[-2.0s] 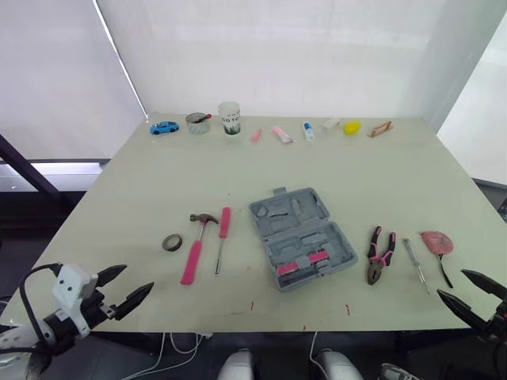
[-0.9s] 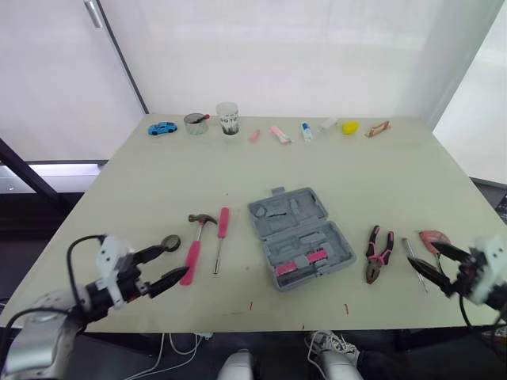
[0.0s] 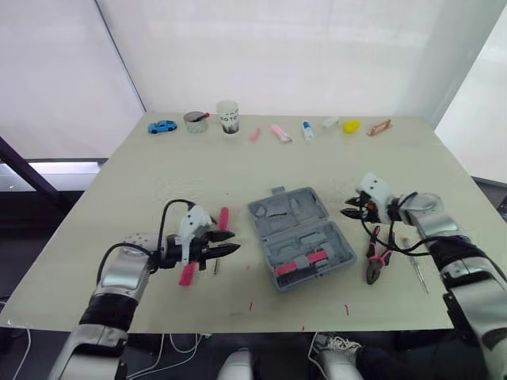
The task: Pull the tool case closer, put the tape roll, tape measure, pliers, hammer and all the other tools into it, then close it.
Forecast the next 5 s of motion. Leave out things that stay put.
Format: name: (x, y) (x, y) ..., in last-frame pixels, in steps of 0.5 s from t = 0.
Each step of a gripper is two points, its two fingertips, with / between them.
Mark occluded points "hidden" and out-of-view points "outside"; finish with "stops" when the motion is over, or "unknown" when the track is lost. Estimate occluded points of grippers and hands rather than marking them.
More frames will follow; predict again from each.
grey tool case: (301, 239) (301, 239) (297, 238) (296, 240) (294, 243) (294, 246) (295, 250) (295, 262) (297, 274) (298, 282) (298, 289)
left gripper: (235, 234)/(241, 246) (245, 241)/(246, 244) (248, 245)/(249, 247) (251, 245)/(252, 247) (255, 247)/(255, 249) (257, 245)/(257, 247) (257, 245)/(257, 247) (257, 254)/(257, 256) (258, 263)/(258, 265) (259, 270)/(259, 273) (258, 275)/(258, 278)
right gripper: (345, 202)/(340, 211) (334, 213)/(334, 216) (328, 215)/(328, 218) (324, 218)/(324, 220) (322, 222)/(322, 225) (323, 228)/(323, 230) (326, 238)/(326, 241) (328, 251)/(328, 254) (332, 263)/(332, 266) (335, 272)/(335, 275) (335, 279)/(335, 282)

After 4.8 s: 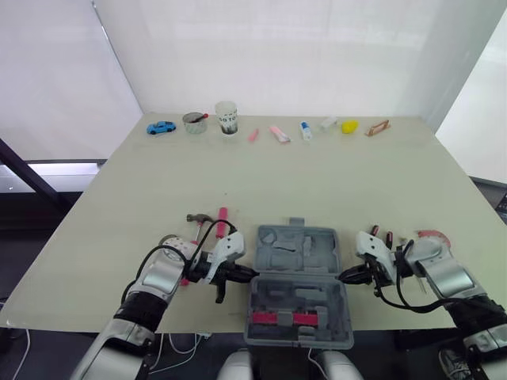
grey tool case: (298, 286) (297, 293) (300, 296) stops
left gripper: (259, 273)/(259, 275) (257, 279)/(257, 281) (260, 283)/(259, 285) (260, 284)/(259, 286) (259, 284)/(258, 287) (260, 284)/(259, 287) (260, 285)/(259, 287) (261, 285)/(260, 287) (255, 288)/(254, 291) (249, 290)/(248, 293) (231, 279)/(231, 282)
right gripper: (335, 276)/(335, 279) (336, 284)/(336, 287) (339, 286)/(339, 289) (339, 287)/(339, 289) (338, 287)/(338, 290) (338, 287)/(338, 289) (339, 286)/(339, 289) (339, 286)/(339, 288) (338, 286)/(338, 288) (336, 285)/(336, 288) (356, 281)/(356, 283)

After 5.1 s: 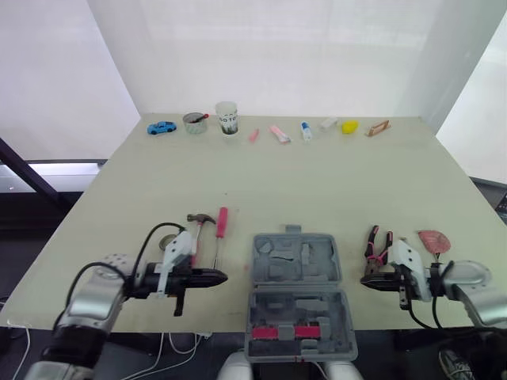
left gripper: (227, 276)/(227, 279) (173, 256)/(173, 259) (142, 268)/(162, 279) (141, 258)/(157, 280) (149, 243)/(160, 269) (160, 243)/(166, 266) (166, 247)/(166, 268) (161, 249)/(160, 270) (155, 250)/(154, 272) (177, 236)/(176, 251) (199, 221)/(198, 230)
right gripper: (360, 279)/(360, 282) (410, 276)/(410, 279) (450, 274)/(427, 287) (414, 249)/(394, 274) (358, 221)/(349, 257) (335, 216)/(329, 255) (326, 216)/(322, 257) (325, 217)/(322, 259) (324, 218)/(322, 260) (333, 220)/(331, 261) (343, 222)/(341, 262)

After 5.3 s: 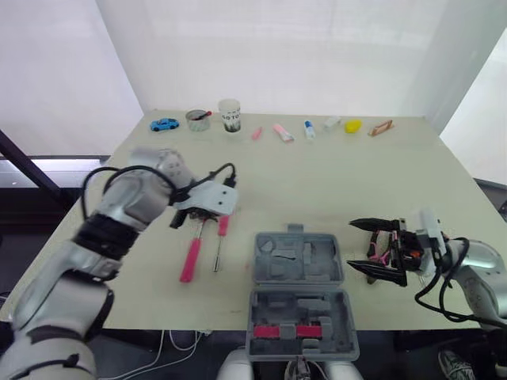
black tape roll: hidden hidden (269, 231) (268, 234) (265, 239) (263, 241) (262, 242) (264, 242) (265, 240) (267, 238) (269, 237)
left gripper: (212, 212)/(212, 217) (238, 221)/(237, 227) (265, 229)/(263, 236) (270, 235)/(268, 242) (268, 240)/(266, 247) (266, 243)/(264, 249) (265, 244)/(263, 251) (266, 243)/(264, 250) (268, 242)/(267, 248) (271, 240)/(269, 246) (274, 238)/(272, 245)
right gripper: (349, 223)/(346, 262) (358, 225)/(355, 264) (368, 228)/(364, 266) (372, 229)/(369, 269) (372, 230)/(370, 269) (372, 228)/(368, 266) (370, 226)/(366, 264) (368, 226)/(364, 264) (367, 225)/(362, 263) stops

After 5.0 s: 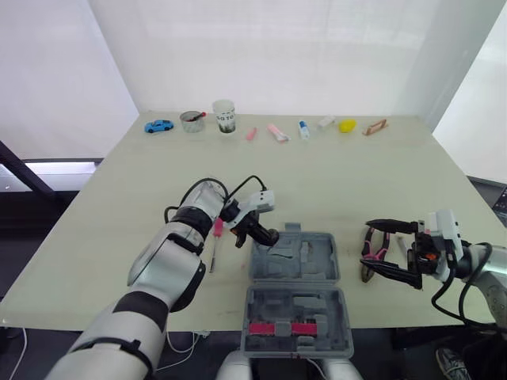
left gripper: (274, 238)/(272, 245) (269, 240)/(267, 246) (269, 238)/(268, 254) (273, 222)/(273, 245) (269, 218)/(270, 232) (266, 222)/(266, 227) (267, 225)/(268, 232) (270, 226)/(271, 239) (271, 231)/(272, 239) (273, 235)/(273, 238) (270, 236)/(270, 239)
right gripper: (365, 223)/(360, 260) (364, 224)/(360, 262) (365, 224)/(360, 262) (364, 224)/(359, 261) (359, 222)/(351, 258) (353, 218)/(343, 254) (351, 219)/(341, 254) (350, 220)/(341, 255) (351, 220)/(341, 255) (352, 221)/(341, 255) (356, 220)/(345, 253)

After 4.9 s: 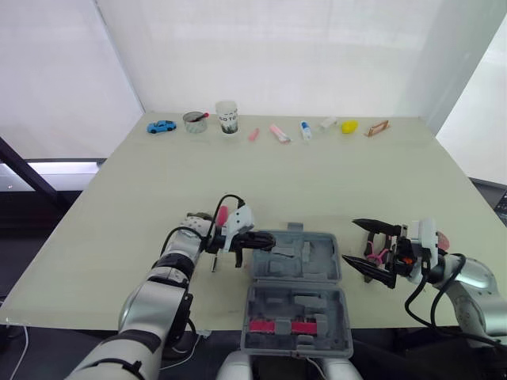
pink tape measure: (433, 241) hidden hidden (430, 240) (430, 240) (430, 240) (430, 240) (427, 238) (424, 245) (424, 260) (424, 272)
left gripper: (275, 241)/(275, 244) (252, 216)/(252, 218) (202, 238)/(212, 244) (145, 271)/(166, 283) (148, 259)/(170, 278) (200, 224)/(213, 255) (248, 210)/(251, 251) (267, 210)/(265, 255) (272, 213)/(268, 261) (277, 218)/(270, 268) (280, 222)/(271, 273)
right gripper: (352, 221)/(341, 255) (373, 217)/(357, 248) (412, 242)/(391, 267) (456, 274)/(428, 293) (462, 269)/(433, 285) (453, 250)/(422, 258) (447, 249)/(419, 253) (435, 250)/(422, 252) (428, 260)/(424, 262) (426, 279)/(423, 281) (425, 294)/(422, 296)

